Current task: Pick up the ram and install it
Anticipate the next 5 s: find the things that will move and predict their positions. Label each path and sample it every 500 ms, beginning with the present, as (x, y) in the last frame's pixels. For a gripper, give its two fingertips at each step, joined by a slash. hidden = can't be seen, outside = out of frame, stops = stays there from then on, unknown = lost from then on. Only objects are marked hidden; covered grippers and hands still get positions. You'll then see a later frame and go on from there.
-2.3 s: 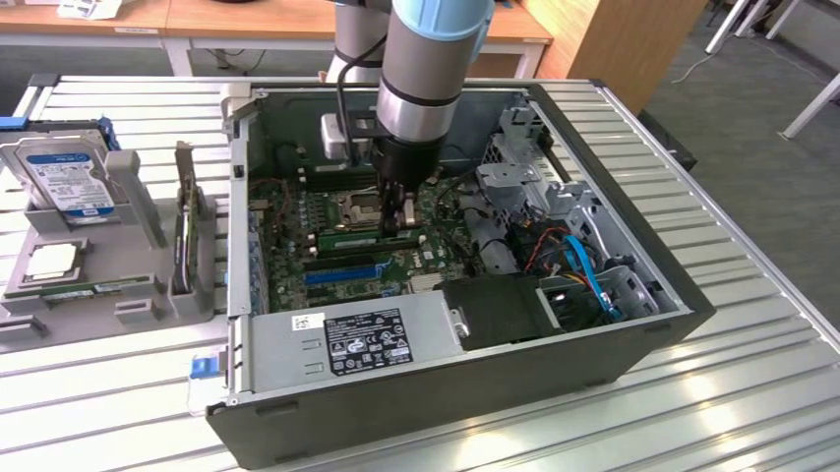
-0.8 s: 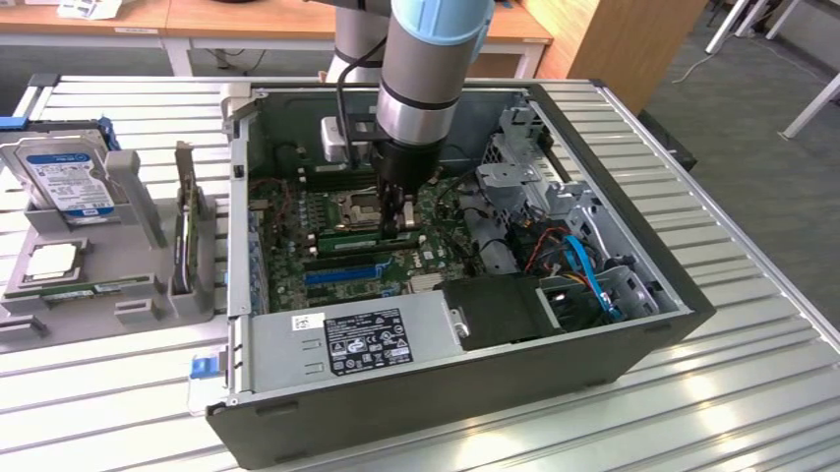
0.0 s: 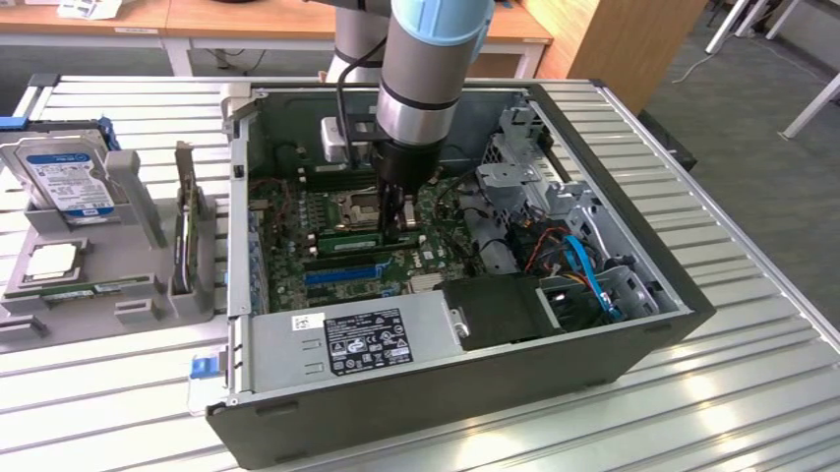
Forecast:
black robot gripper: (390, 243)/(387, 229) (391, 243)/(387, 226) (391, 240)/(387, 223) (392, 233)/(388, 216) (393, 227)/(389, 210) (394, 221)/(390, 204) (395, 215)/(391, 198) (395, 209)/(391, 192) (396, 203)/(392, 186) stops

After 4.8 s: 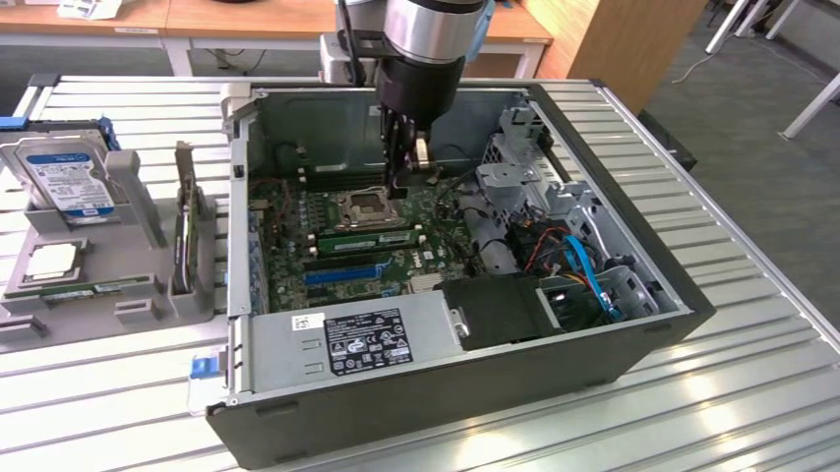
black robot gripper: (398, 198)/(394, 181) (398, 198)/(394, 181) (398, 198)/(394, 181) (398, 198)/(394, 181) (397, 196)/(394, 183) (397, 194)/(395, 185) (396, 192)/(395, 186) (398, 191)/(397, 186) (406, 191)/(405, 186) (413, 191)/(412, 186) (419, 191)/(418, 186)

